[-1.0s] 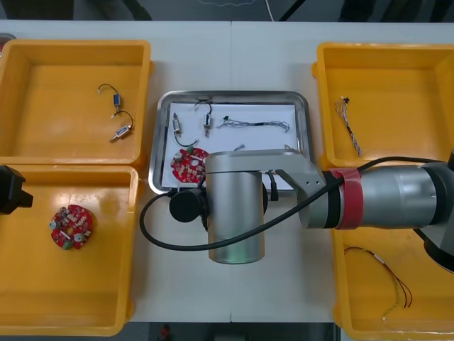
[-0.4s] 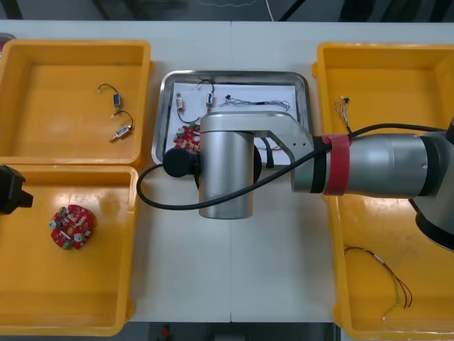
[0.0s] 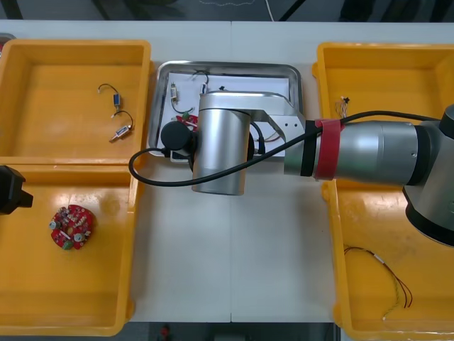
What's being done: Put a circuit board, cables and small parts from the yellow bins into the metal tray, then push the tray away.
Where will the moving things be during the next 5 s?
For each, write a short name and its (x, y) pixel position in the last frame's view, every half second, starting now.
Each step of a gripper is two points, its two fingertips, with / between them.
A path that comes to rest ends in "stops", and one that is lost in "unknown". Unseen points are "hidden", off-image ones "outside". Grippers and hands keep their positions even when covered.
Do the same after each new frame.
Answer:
metal tray with electronic parts: (226, 110) (226, 95) (231, 80) (233, 72) stops
robot's right gripper: (226, 160)/(226, 155) (230, 144)/(230, 138) (229, 128)/(230, 123) (234, 120)/(234, 115) (234, 119)/(234, 111) (236, 130)/(237, 109) (245, 141)/(248, 117) (243, 149)/(260, 129) (285, 156)/(309, 146) (362, 167)/(388, 163) (406, 176)/(435, 177)

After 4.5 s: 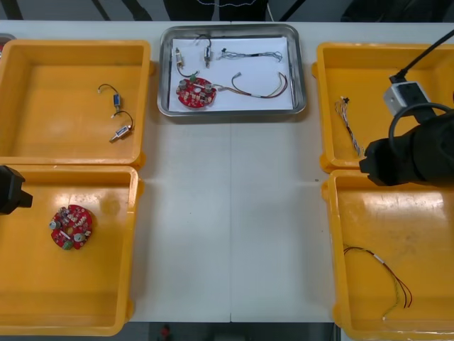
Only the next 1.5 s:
robot's right gripper: (362, 167)/(388, 163) (406, 176)/(435, 177) (419, 186)/(447, 186) (415, 189)/(442, 189)

